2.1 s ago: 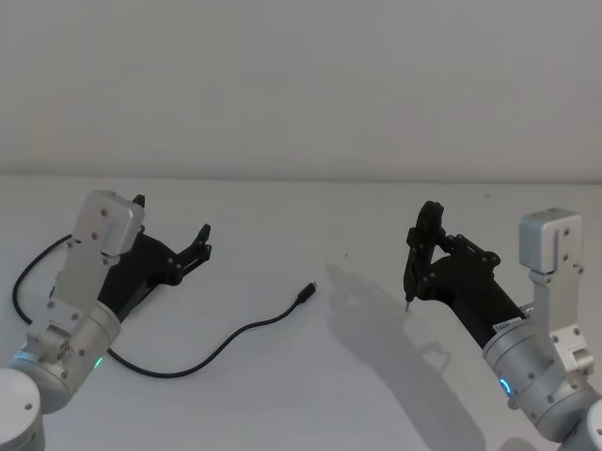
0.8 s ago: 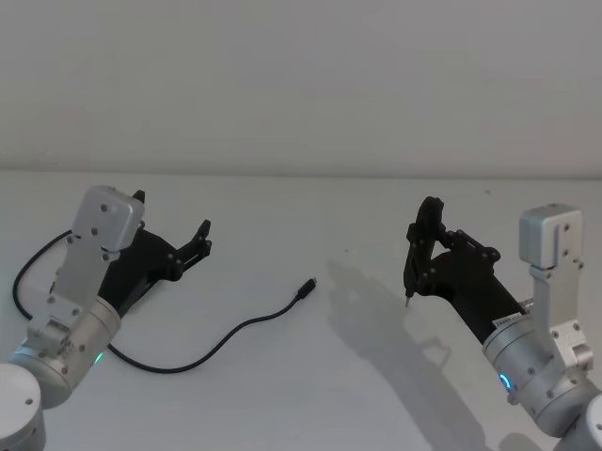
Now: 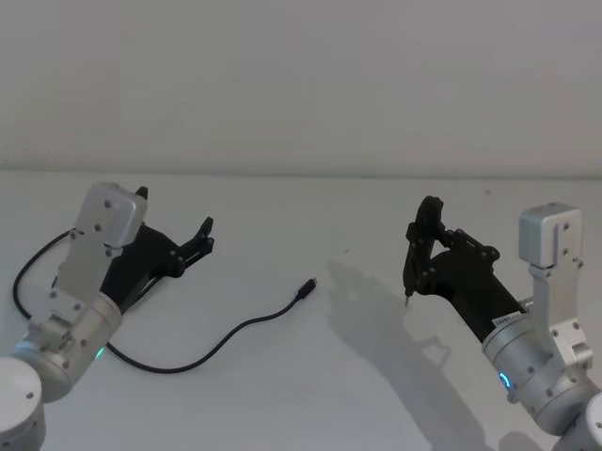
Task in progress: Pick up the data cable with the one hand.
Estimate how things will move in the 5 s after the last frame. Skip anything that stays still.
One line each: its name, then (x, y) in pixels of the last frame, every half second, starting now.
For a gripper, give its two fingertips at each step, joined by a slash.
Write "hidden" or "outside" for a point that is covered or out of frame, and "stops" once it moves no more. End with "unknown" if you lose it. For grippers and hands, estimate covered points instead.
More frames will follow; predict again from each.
black test pen: (420, 246) (390, 222) (360, 204) (354, 198) (348, 193) (343, 196) (338, 202) (333, 213) (328, 223) (325, 227) (323, 227)
left gripper: (144, 188)/(211, 219) (182, 162)/(242, 203) (223, 169)/(272, 219) (230, 208)/(274, 257) (237, 246)/(276, 296) (239, 265)/(277, 315) (241, 278)/(277, 330) (241, 285)/(275, 337) stops
right gripper: (412, 229)/(432, 225) (382, 205)/(402, 200) (351, 189)/(371, 184) (345, 183)/(365, 179) (340, 178)/(359, 173) (335, 181)/(354, 177) (329, 187)/(348, 183) (325, 198)/(343, 193) (320, 208)/(339, 203) (317, 211)/(336, 206) (315, 211)/(334, 206)

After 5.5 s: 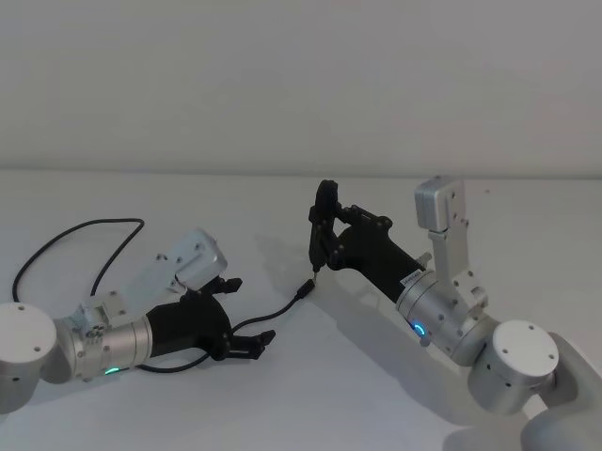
black test pen: (321, 227) (321, 229) (321, 231) (321, 232) (321, 232) (315, 227) (305, 220) (299, 214) (301, 214) (304, 216) (305, 219)
left gripper: (240, 281)/(274, 334) (244, 289)/(269, 328) (248, 297)/(264, 323) (252, 305)/(260, 318) (252, 307)/(257, 316) stops
right gripper: (313, 211)/(332, 207) (313, 213)/(332, 208) (313, 215)/(332, 210) (313, 216)/(332, 211) (313, 216)/(332, 211) (306, 212)/(325, 207) (295, 204)/(314, 200) (289, 200)/(308, 195) (291, 200)/(309, 195) (294, 202)/(313, 197) (294, 205)/(313, 201)

